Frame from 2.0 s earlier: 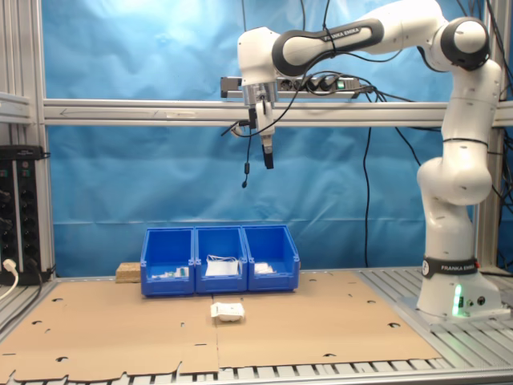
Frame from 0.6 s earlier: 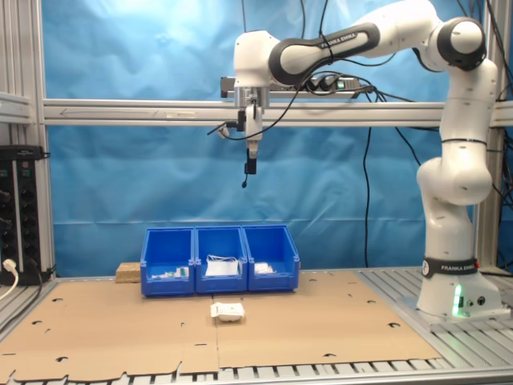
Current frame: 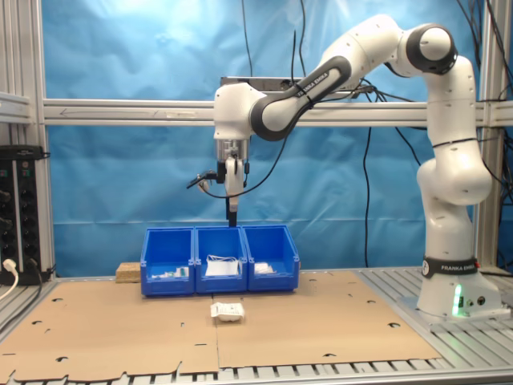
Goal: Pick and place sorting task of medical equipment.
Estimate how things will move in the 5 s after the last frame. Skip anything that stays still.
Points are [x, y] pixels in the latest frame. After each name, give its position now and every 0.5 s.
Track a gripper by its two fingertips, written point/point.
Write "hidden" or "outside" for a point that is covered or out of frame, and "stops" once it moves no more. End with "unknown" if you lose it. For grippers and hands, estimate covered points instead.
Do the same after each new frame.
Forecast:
robot gripper: [232, 226]/[232, 220] [227, 265]/[227, 255] [227, 291]/[227, 280] [228, 309]/[229, 297] [227, 317]/[229, 304] [223, 314]/[227, 303] [221, 313]/[227, 302] [223, 313]/[228, 302] [226, 314]/[230, 303] stops

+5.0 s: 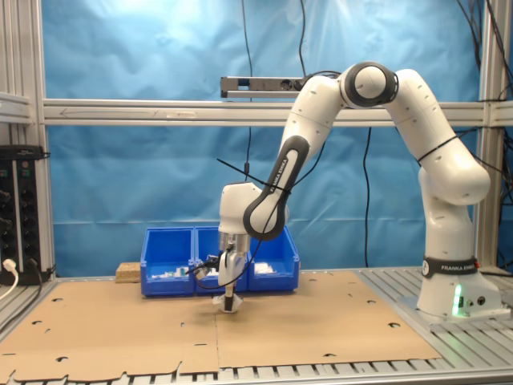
white wrapped bandage roll: [228, 303] [227, 301] [226, 267] [237, 220] [251, 208] [262, 209] [265, 217] [266, 220] [266, 227] [272, 261] [279, 264]
robot gripper: [228, 311]/[229, 306] [227, 309]/[228, 304] [224, 275]/[225, 271] [236, 228]/[238, 225] [250, 215]/[253, 213] [261, 216]/[263, 215] [263, 223]/[266, 222] [264, 226]/[268, 225] [263, 226]/[268, 224] [258, 224]/[269, 221] [245, 212]/[257, 209]

